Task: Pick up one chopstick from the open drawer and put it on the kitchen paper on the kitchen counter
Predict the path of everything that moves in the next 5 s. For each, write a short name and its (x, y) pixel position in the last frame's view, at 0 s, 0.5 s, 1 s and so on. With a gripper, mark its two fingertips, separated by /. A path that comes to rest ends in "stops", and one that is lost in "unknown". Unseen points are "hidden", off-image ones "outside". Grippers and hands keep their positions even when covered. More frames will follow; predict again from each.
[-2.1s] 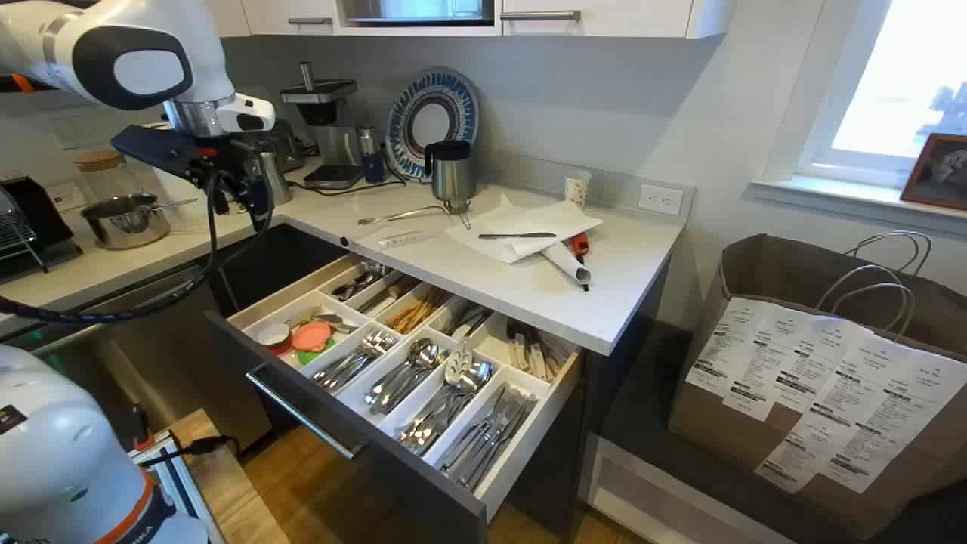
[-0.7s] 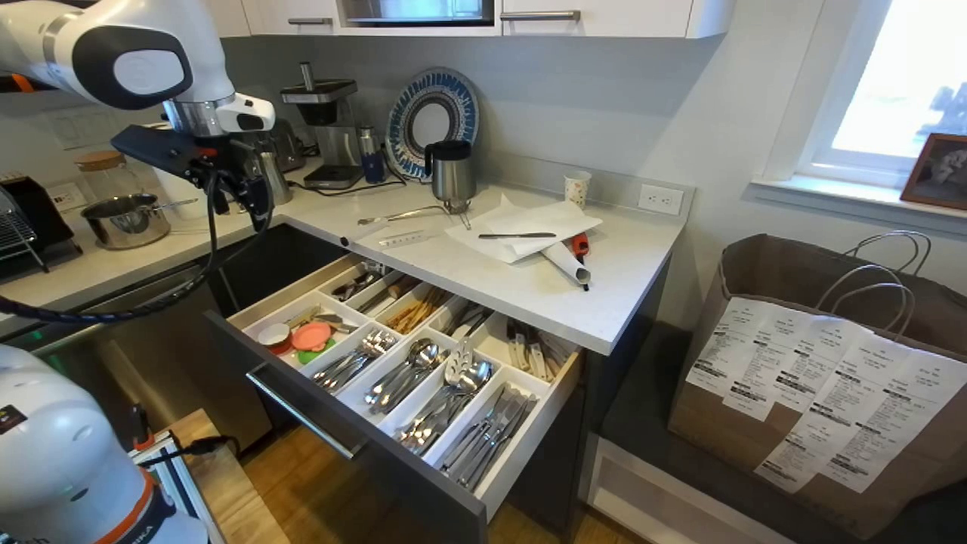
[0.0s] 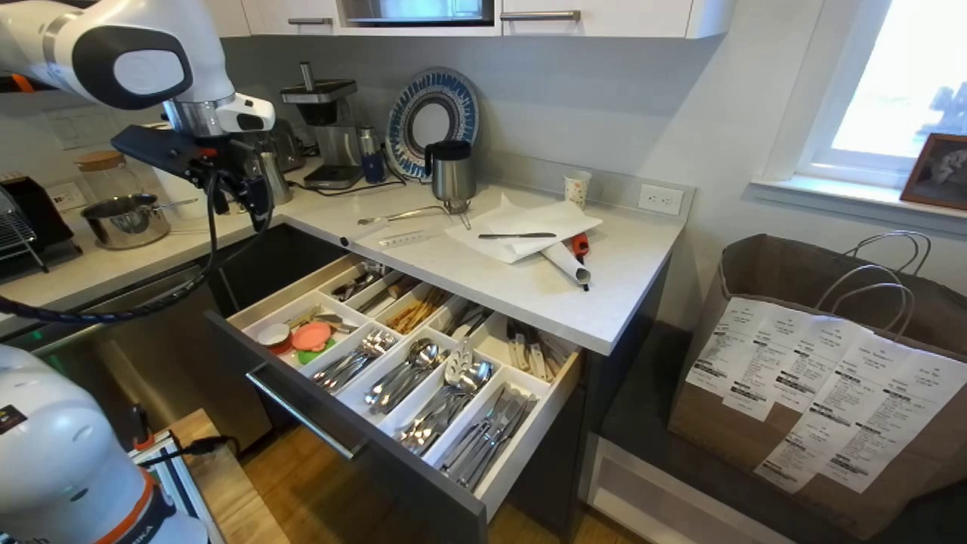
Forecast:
gripper: (264, 230)/(228, 214) (265, 230)/(229, 214) (292, 231)/(252, 219) (331, 246)/(292, 236) (363, 271)/(329, 260) (380, 279)/(350, 270) (391, 286)/(362, 279) (401, 300)/(372, 292) (406, 304)/(378, 296) (407, 303)/(379, 294) (411, 306)/(392, 300)

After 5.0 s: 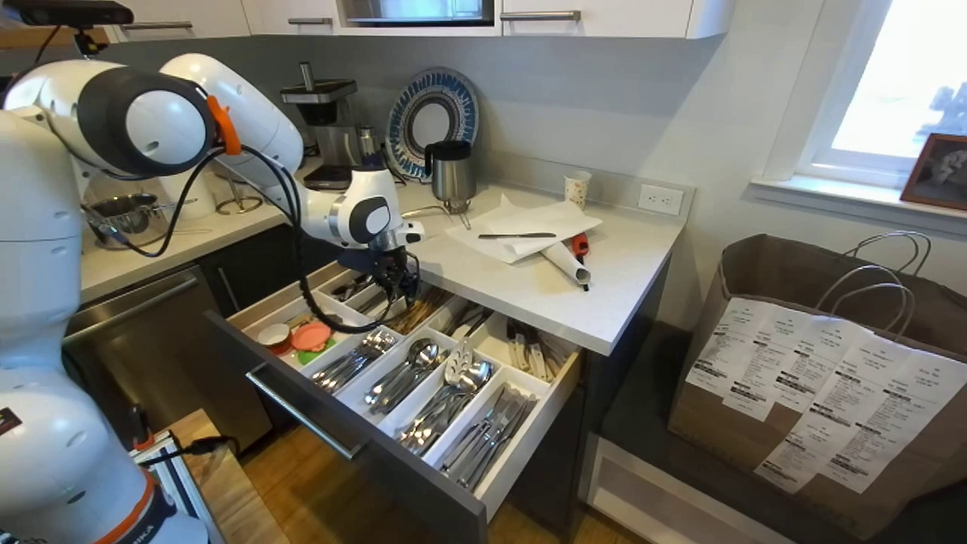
wooden chopstick: (414, 314) (414, 314) (414, 314) (414, 314) (415, 312) (412, 308) (402, 306) (388, 311) (370, 315) (357, 309) (349, 292)
gripper: (411, 306)/(392, 300) (410, 310)/(406, 309) (413, 317)/(406, 315) (415, 319)/(410, 318) (414, 318)/(412, 317) (412, 309)/(409, 308) (398, 311)/(396, 310) (385, 320)/(382, 319) (368, 325)/(364, 324) (360, 316)/(356, 316) (350, 297)/(346, 297)

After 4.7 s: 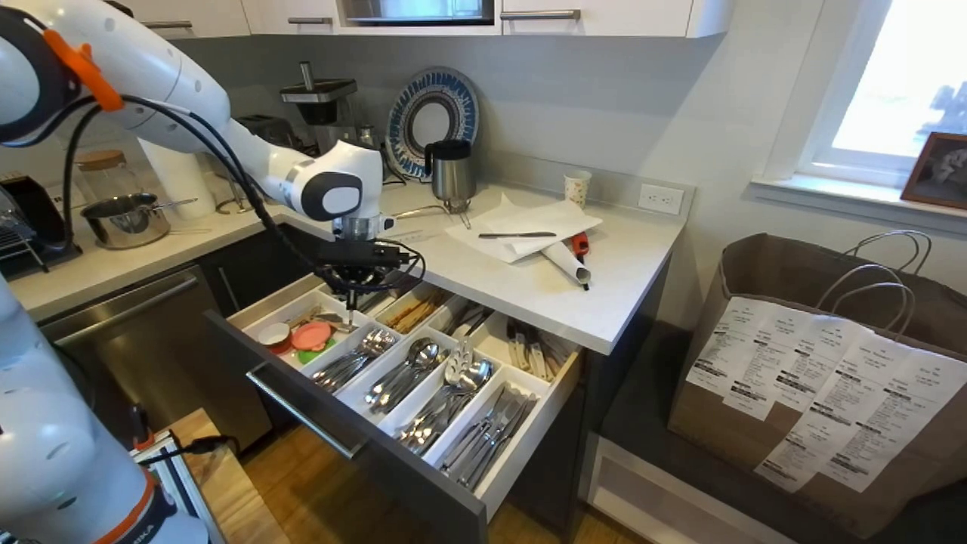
wooden chopstick: (351, 302) (347, 283) (355, 258) (365, 244) (384, 230) (406, 214) (428, 202) (452, 210) (476, 217) (489, 224) (493, 228)
gripper: (355, 309)/(351, 309) (346, 285)/(342, 285) (357, 251)/(353, 250) (371, 241)/(367, 239) (374, 236)/(371, 234) (394, 209)/(392, 206) (426, 201)/(424, 198) (453, 203)/(452, 201) (470, 212)/(469, 209) (476, 222)/(476, 220) (481, 227)/(480, 223)

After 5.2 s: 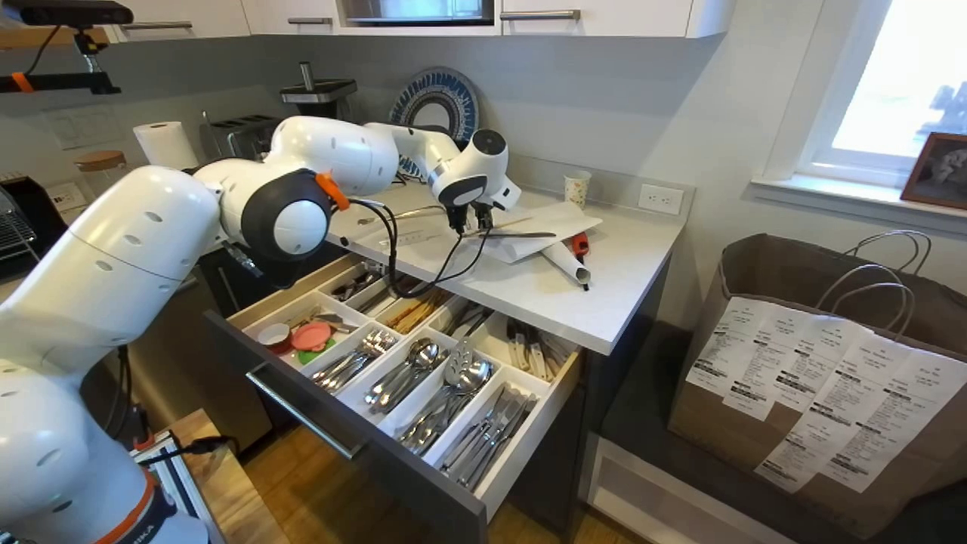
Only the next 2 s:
gripper: (482, 229)/(479, 218) (480, 227)/(470, 204) (467, 223)/(448, 204) (448, 233)/(425, 219) (428, 237)/(404, 224)

